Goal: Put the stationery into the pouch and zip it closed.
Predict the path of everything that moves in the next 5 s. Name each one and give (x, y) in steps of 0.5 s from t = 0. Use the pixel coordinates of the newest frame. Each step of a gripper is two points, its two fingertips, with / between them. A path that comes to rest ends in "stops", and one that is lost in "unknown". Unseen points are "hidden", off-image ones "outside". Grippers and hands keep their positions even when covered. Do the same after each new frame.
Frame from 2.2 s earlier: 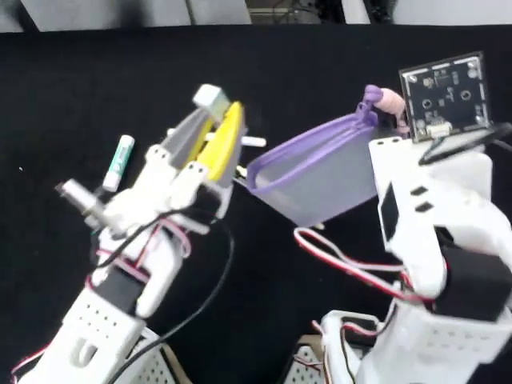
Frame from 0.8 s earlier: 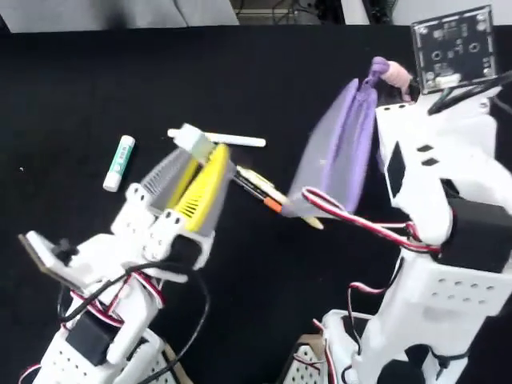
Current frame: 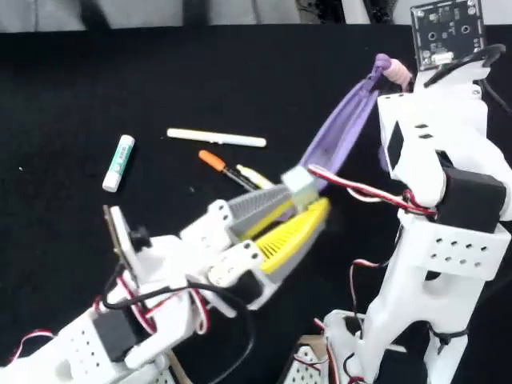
white eraser in sleeve: (302, 189) (337, 152) (332, 142) (328, 132) hidden hidden hidden hidden hidden hidden hidden
white pen: (216, 138) (216, 138) (216, 138) (216, 138) (216, 138) (216, 138) (216, 138) (216, 138) (216, 138) (216, 139) (210, 150)
left gripper: (290, 184)/(327, 199) (330, 144)/(359, 164) (326, 132)/(354, 149) (322, 120)/(349, 134) (192, 89)/(227, 80) (108, 90)/(145, 76) (117, 125)/(150, 122) (153, 137)/(182, 124) (171, 140)/(192, 122) (172, 140)/(186, 125) (173, 138)/(182, 130)

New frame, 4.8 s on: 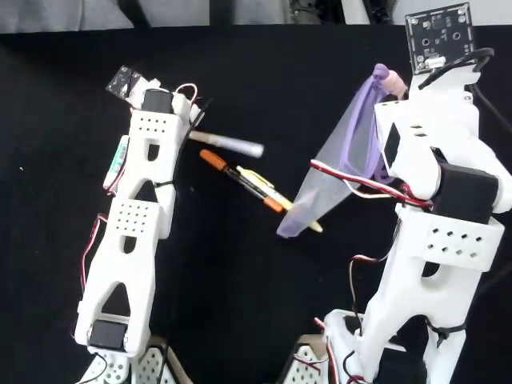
purple mesh zipper pouch: (339, 157) (339, 164) (339, 169) (333, 168) (322, 169) (320, 169) (261, 167) (213, 167) (208, 168) stops
white pen: (215, 140) (204, 150) (207, 115) (215, 85) (220, 76) (222, 144) (164, 155) (115, 158) (109, 139) (154, 156) (187, 169)
orange and black marker: (241, 181) (232, 193) (227, 200) stops
yellow click pen: (280, 198) (276, 204) (274, 207) (272, 210) (270, 215) stops
left gripper: (174, 136)/(183, 126) (169, 137)/(178, 129) (177, 94)/(186, 86) (186, 49)/(200, 41) (189, 22)/(211, 13) (192, 81)/(219, 78) (116, 102)/(147, 93) (53, 114)/(87, 101) (59, 106)/(88, 95) (106, 138)/(140, 132) (154, 139)/(193, 150)
right gripper: (411, 113)/(421, 117) (414, 115)/(424, 119) (414, 117)/(424, 121) (400, 113)/(409, 117) (378, 106)/(387, 110) (369, 103)/(378, 107) (317, 97)/(326, 100) (272, 93)/(282, 95) (260, 95)/(270, 97) stops

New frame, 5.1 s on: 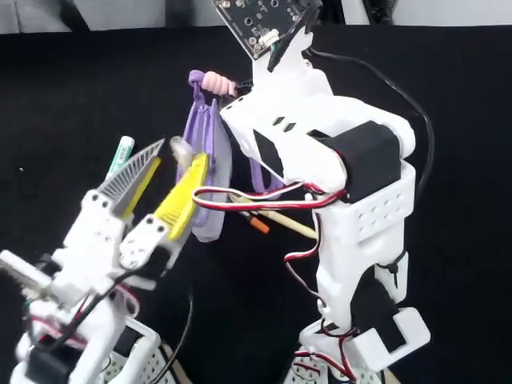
purple mesh zipper pouch: (208, 170) (218, 168) (260, 182) (301, 196) (301, 196) (301, 196) (301, 196) (298, 191) (295, 184) (296, 173) (318, 168)
white eraser in sleeve: hidden (219, 181) (232, 184) (244, 187) (244, 187) (244, 187) (244, 187) (241, 190) (236, 195) (237, 204) (277, 204)
white pen: (194, 172) (226, 182) (260, 195) (294, 207) (294, 207) (294, 207) (294, 207) (293, 203) (291, 204) (295, 216) (338, 186)
yellow click pen: (271, 215) (271, 215) (272, 215) (274, 215) (274, 215) (274, 215) (274, 215) (274, 215) (275, 215) (276, 214) (279, 206)
left gripper: (165, 139)/(205, 154) (94, 150)/(146, 155) (107, 153)/(153, 152) (120, 156)/(160, 149) (119, 157)/(158, 149) (118, 158)/(155, 150) (118, 158)/(155, 150) (118, 158)/(155, 150) (118, 158)/(155, 150) (118, 158)/(155, 150) (124, 160)/(160, 151)
right gripper: (259, 95)/(269, 97) (272, 88)/(282, 90) (318, 94)/(340, 95) (364, 100)/(398, 100) (345, 114)/(375, 106) (326, 128)/(352, 112) (325, 122)/(334, 114) (334, 92)/(343, 85) (349, 56)/(360, 51) (385, 8)/(401, 5) (394, 2)/(418, 0)

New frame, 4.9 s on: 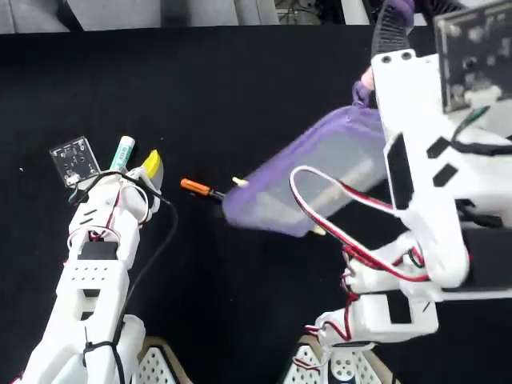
purple mesh zipper pouch: (314, 172) (337, 154) (361, 135) (371, 129) (372, 131) (373, 133) (370, 133) (364, 131) (362, 134) stops
white eraser in sleeve: (272, 210) (299, 182) (325, 154) hidden hidden hidden hidden hidden hidden hidden hidden
white pen: (334, 190) (350, 166) (366, 142) hidden hidden hidden hidden hidden hidden hidden hidden
orange and black marker: (226, 198) (229, 200) (232, 201) (233, 201) (232, 200) (232, 199) (208, 159) (201, 109) (245, 100) (278, 96) (318, 96)
left gripper: (118, 158)/(155, 150) (144, 165)/(177, 156) (170, 172)/(199, 162) (188, 178)/(212, 169) (201, 184)/(219, 176) (213, 191)/(225, 183) (189, 151)/(199, 144) (178, 91)/(189, 81) (225, 80)/(242, 72) (259, 80)/(281, 73) (305, 81)/(330, 82)
right gripper: (394, 2)/(418, 0) outside outside outside outside (421, 3)/(434, 2) (410, 4)/(423, 2) (387, 3)/(400, 1) (378, 4)/(391, 2) stops

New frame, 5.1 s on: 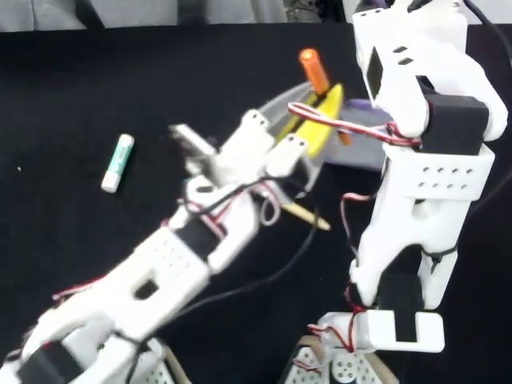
orange and black marker: (326, 97) (320, 101) (319, 101) (323, 99) (327, 96) (335, 106) (344, 118) (343, 126) (339, 134) stops
left gripper: (315, 82)/(340, 85) (301, 86)/(331, 90) (302, 86)/(330, 92) (312, 84)/(335, 92) (321, 83)/(339, 91) (328, 91)/(348, 101) (335, 102)/(358, 114) (248, 78)/(277, 76) (138, 46)/(174, 26) (217, 140)/(247, 130) (253, 180)/(276, 164)
right gripper: (376, 6)/(389, 3) (376, 6)/(389, 3) (376, 7)/(388, 3) (375, 7)/(388, 4) (374, 7)/(387, 4) (374, 8)/(387, 4) (373, 8)/(386, 5) (379, 8)/(392, 5) (387, 9)/(400, 6) (390, 7)/(403, 4) (395, 9)/(407, 5)

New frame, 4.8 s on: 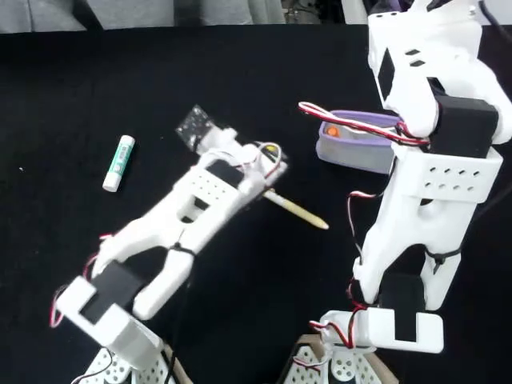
purple mesh zipper pouch: (363, 142) (365, 146) (365, 148) (365, 149) (365, 150) (365, 151) (365, 151) (365, 151) (362, 151) (358, 150) (353, 150)
orange and black marker: (341, 134) (343, 141) (343, 143) (343, 146) (343, 149) (342, 151) (342, 151) (342, 151) (337, 150) (331, 150) (326, 149)
yellow click pen: (281, 202) (281, 202) (282, 200) (278, 157) (273, 114) (270, 92) (270, 101) (270, 109) (276, 106) (284, 100) (293, 97)
left gripper: (250, 168)/(277, 152) (256, 197)/(274, 181) (261, 192)/(270, 183) (255, 146)/(265, 137) (250, 100)/(261, 90) (246, 73)/(258, 63) (245, 75)/(261, 65) (243, 76)/(263, 67) (253, 76)/(274, 69) (265, 74)/(288, 71) (278, 74)/(302, 74)
right gripper: (390, 8)/(403, 5) (401, 10)/(414, 6) (400, 11)/(413, 7) (397, 12)/(410, 8) (394, 12)/(407, 8) (392, 13)/(406, 9) (392, 13)/(406, 9) (392, 13)/(406, 9) (385, 12)/(399, 8) (376, 12)/(390, 8) (367, 11)/(382, 7)

